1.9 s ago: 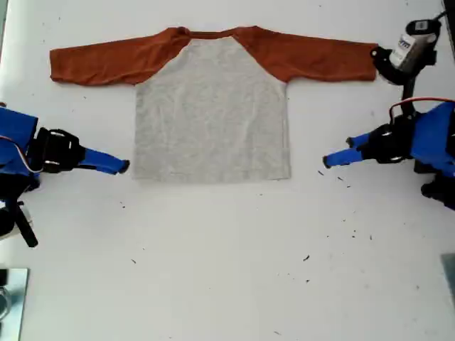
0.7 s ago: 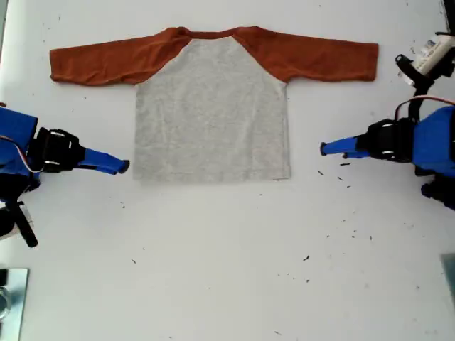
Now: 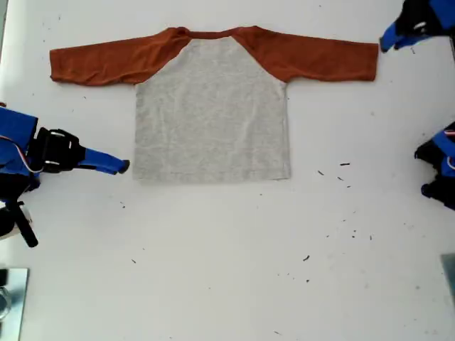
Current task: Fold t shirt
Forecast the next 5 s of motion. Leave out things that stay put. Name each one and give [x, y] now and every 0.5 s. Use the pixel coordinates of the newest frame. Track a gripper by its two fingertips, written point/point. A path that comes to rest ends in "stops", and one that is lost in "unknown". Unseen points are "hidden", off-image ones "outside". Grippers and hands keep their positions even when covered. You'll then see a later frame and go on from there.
grey shirt with rust sleeves: [213, 98] [214, 98] [215, 97] [214, 100] [213, 103] [211, 106] stops
robot's left gripper: [120, 174]/[124, 173] [120, 172]/[122, 172] [120, 169]/[120, 169] [118, 177]/[118, 177] [118, 177]/[118, 177] [118, 177]/[119, 177] [121, 171]/[122, 171] [92, 96]/[92, 96] [56, 54]/[71, 37] [80, 69]/[94, 54] [85, 75]/[88, 72]
robot's right gripper: [398, 43]/[391, 43] [410, 23]/[375, 26] [392, 59]/[366, 61] [393, 51]/[389, 51] [241, 71]/[236, 74] [289, 61]/[271, 68] [363, 126]/[359, 126] [362, 131]/[358, 132] [358, 131]/[355, 131] stops

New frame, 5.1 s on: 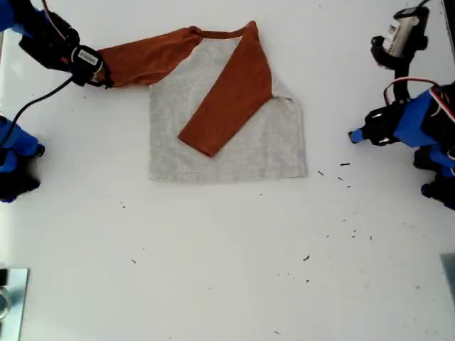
grey shirt with rust sleeves: [209, 107] [223, 109] [226, 111] [226, 112] [226, 112] [226, 112] [227, 112] [228, 144] [223, 125] [221, 111] [222, 112]
robot's left gripper: [84, 70]/[85, 69] [164, 58]/[165, 58] [182, 65]/[190, 63] [113, 124]/[113, 124] [129, 148]/[147, 145] [150, 181]/[173, 180] [166, 175]/[167, 175] [173, 213]/[174, 213] [174, 140]/[174, 140] [127, 82]/[142, 72] [123, 157]/[126, 155]
robot's right gripper: [357, 132]/[354, 133] [358, 132]/[355, 133] [357, 132]/[354, 132] [358, 132]/[355, 133] [347, 127]/[320, 135] [312, 150]/[285, 159] [305, 157]/[297, 159] [308, 178]/[305, 180] [300, 112]/[295, 113] [360, 83]/[325, 71] [357, 141]/[325, 137]

